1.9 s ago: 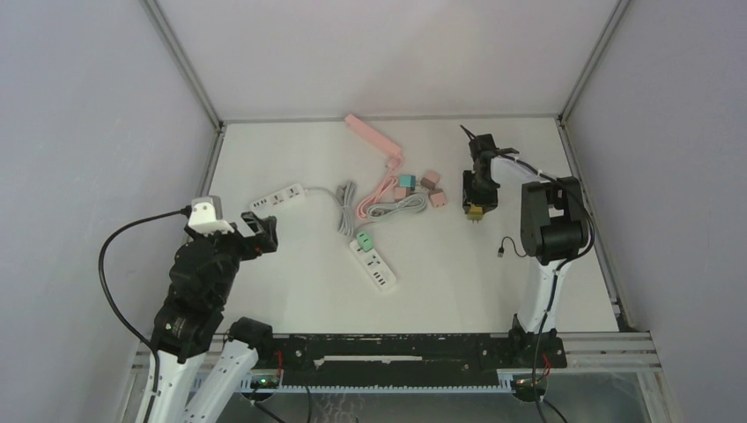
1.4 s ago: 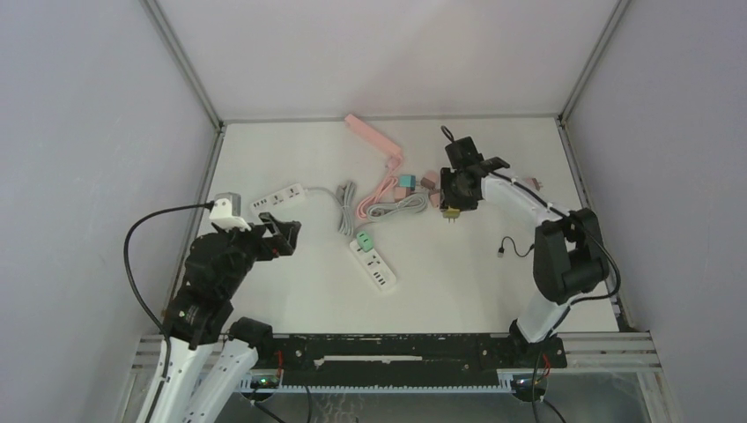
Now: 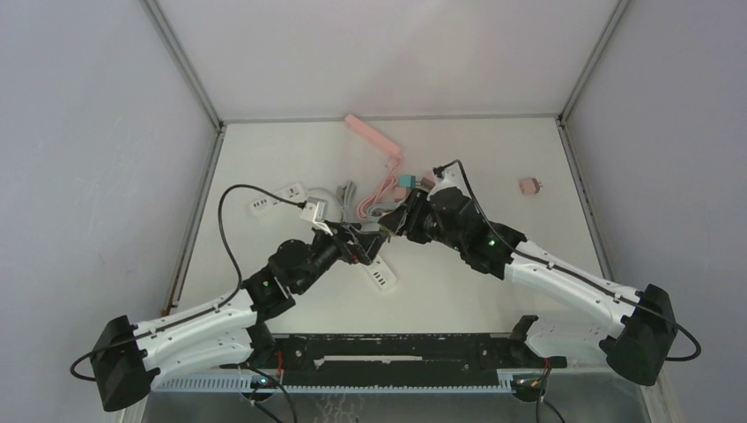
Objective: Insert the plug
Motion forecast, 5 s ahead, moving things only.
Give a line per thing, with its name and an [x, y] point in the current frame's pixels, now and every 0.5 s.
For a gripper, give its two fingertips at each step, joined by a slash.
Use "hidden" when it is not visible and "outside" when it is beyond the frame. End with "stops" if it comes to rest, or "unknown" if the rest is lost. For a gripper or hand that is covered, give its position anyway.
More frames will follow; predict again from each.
yellow plug adapter: [386, 228] [383, 228] [381, 229] [377, 228] [368, 224] [375, 238] [384, 250] stops
robot's left gripper: [362, 224]/[386, 231] [370, 223]/[389, 230] [375, 222]/[388, 229] [378, 228]/[384, 232] [364, 227]/[370, 232] [366, 240]/[370, 246] [379, 248]/[380, 256] stops
robot's right gripper: [381, 221]/[393, 225] [376, 221]/[387, 226] [376, 222]/[387, 227] [373, 225]/[387, 232] [378, 222]/[401, 222] [400, 247]/[416, 220] [402, 260]/[402, 229] [398, 263]/[393, 238] [392, 265]/[387, 244] [387, 262]/[384, 248] [385, 258]/[383, 248]

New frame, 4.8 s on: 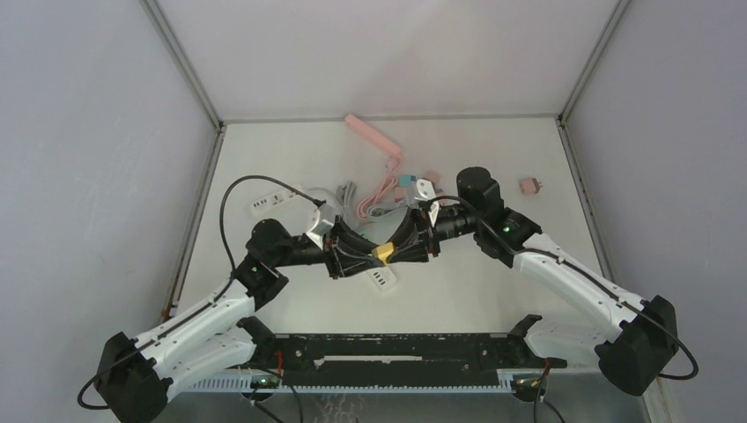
robot's left gripper: [383, 250]/[383, 259] [370, 228]/[377, 249] [334, 226]/[353, 233] [335, 244]/[346, 238] [347, 255]/[352, 249] [354, 252]/[358, 246] [363, 257]/[366, 253] stops

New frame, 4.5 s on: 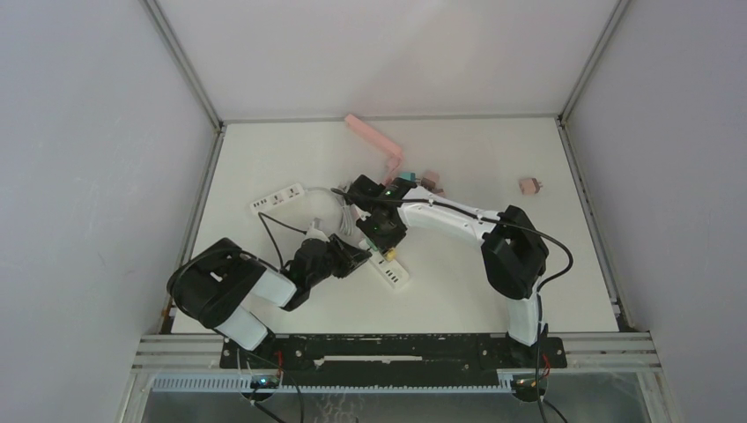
robot's left gripper: [367, 256]/[370, 252] [367, 256]/[370, 253] [366, 256]/[369, 253] [366, 256]/[370, 253] [366, 256]/[370, 253] [366, 256]/[370, 253] [364, 258]/[370, 254] [357, 254]/[367, 246] [316, 246]/[338, 235] [288, 248]/[315, 237] [273, 224]/[308, 224]
robot's right gripper: [384, 253]/[391, 247] [385, 255]/[392, 249] [383, 253]/[390, 248] [384, 255]/[391, 250] [382, 256]/[389, 250] [383, 256]/[390, 250] [382, 256]/[389, 250] [379, 264]/[399, 249] [388, 256]/[418, 239] [434, 250]/[468, 247] [482, 238]/[510, 247]

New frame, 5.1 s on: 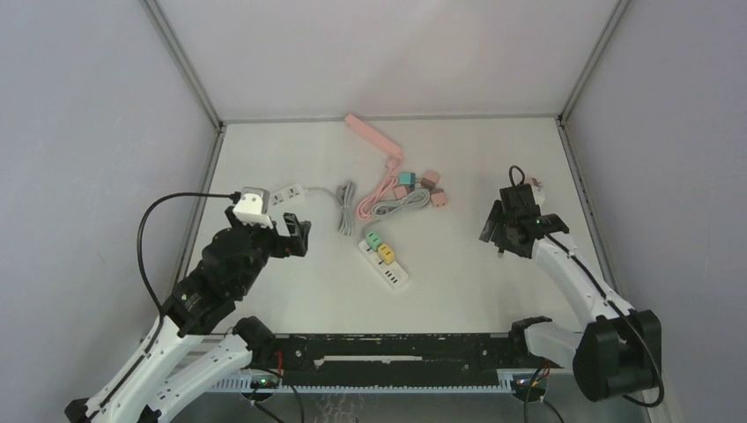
short black cable: [516, 248] [516, 248] [516, 248] [501, 246] [475, 243] [473, 243] [472, 244] [471, 244] [469, 243] [460, 236] [440, 231]
robot's left gripper: [273, 217]/[309, 221] [271, 217]/[307, 225] [276, 217]/[311, 226] [281, 217]/[315, 227] [308, 220]/[336, 235] [323, 228]/[348, 239] [316, 233]/[343, 244] [315, 233]/[342, 243] [316, 233]/[342, 243] [326, 230]/[350, 240] [351, 231]/[373, 242]
robot's right gripper: [487, 238]/[512, 247] [495, 244]/[509, 250] [497, 241]/[507, 245] [498, 242]/[498, 242] [469, 234]/[469, 234] [458, 236]/[464, 236] [456, 248]/[465, 248] [455, 249]/[462, 249] [456, 248]/[458, 248] [450, 230]/[451, 230] [434, 222]/[435, 222]

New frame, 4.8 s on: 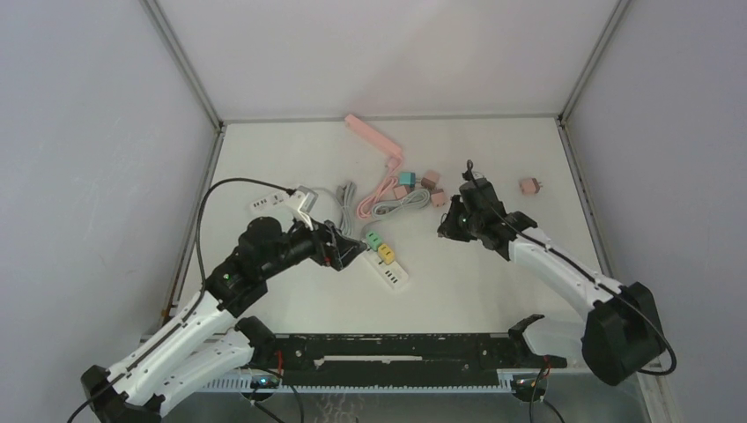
short black cable: [452, 229] [415, 236] [400, 238] [400, 238] [400, 238] [402, 238] [404, 238] [404, 238] [404, 238] [416, 238] [423, 237]
robot's left gripper: [342, 232]/[365, 243] [362, 226]/[385, 236] [337, 226]/[365, 231] [320, 230]/[349, 234] [311, 231]/[341, 236] [310, 231]/[341, 236] [314, 232]/[343, 238] [318, 232]/[347, 239] [319, 232]/[348, 239] [320, 233]/[348, 240] [326, 233]/[353, 240]
robot's right gripper: [440, 230]/[442, 230] [426, 217]/[426, 217] [410, 227]/[419, 227] [414, 236]/[423, 232] [411, 232]/[418, 228] [412, 229]/[413, 228] [425, 238]/[425, 238] [418, 243]/[428, 239] [419, 236]/[423, 234] [429, 238]/[429, 238] [436, 243]/[436, 243]

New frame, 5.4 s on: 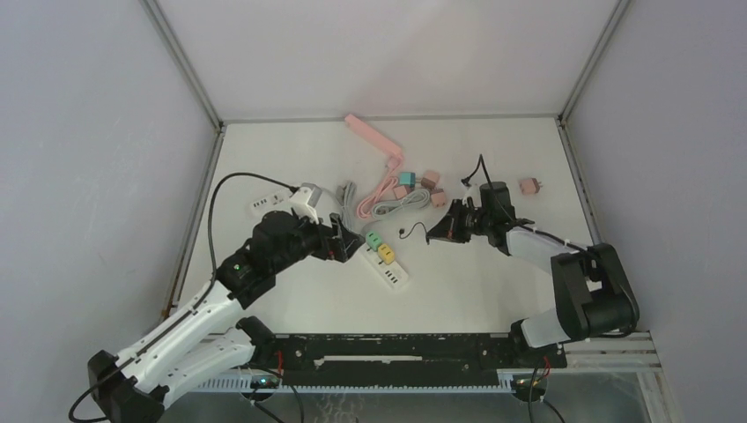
short black cable: [414, 231] [414, 223] [414, 225] [414, 225] [412, 222] [401, 204] [383, 198] [366, 191] stops
robot's left gripper: [337, 231]/[363, 237] [358, 221]/[383, 235] [385, 216]/[404, 233] [402, 226]/[414, 236] [415, 229]/[415, 229] [410, 210]/[410, 210] [382, 200]/[382, 200] [367, 193]/[367, 193] [363, 191]/[363, 191] [367, 190]/[367, 190] [369, 191]/[369, 191]
robot's right gripper: [427, 234]/[427, 234] [428, 225]/[428, 225] [427, 228]/[427, 228] [424, 229]/[424, 229] [424, 229]/[424, 229] [419, 233]/[426, 228] [412, 232]/[420, 218] [383, 238]/[389, 219] [360, 230]/[364, 212] [353, 224]/[358, 207] [356, 218]/[357, 215]

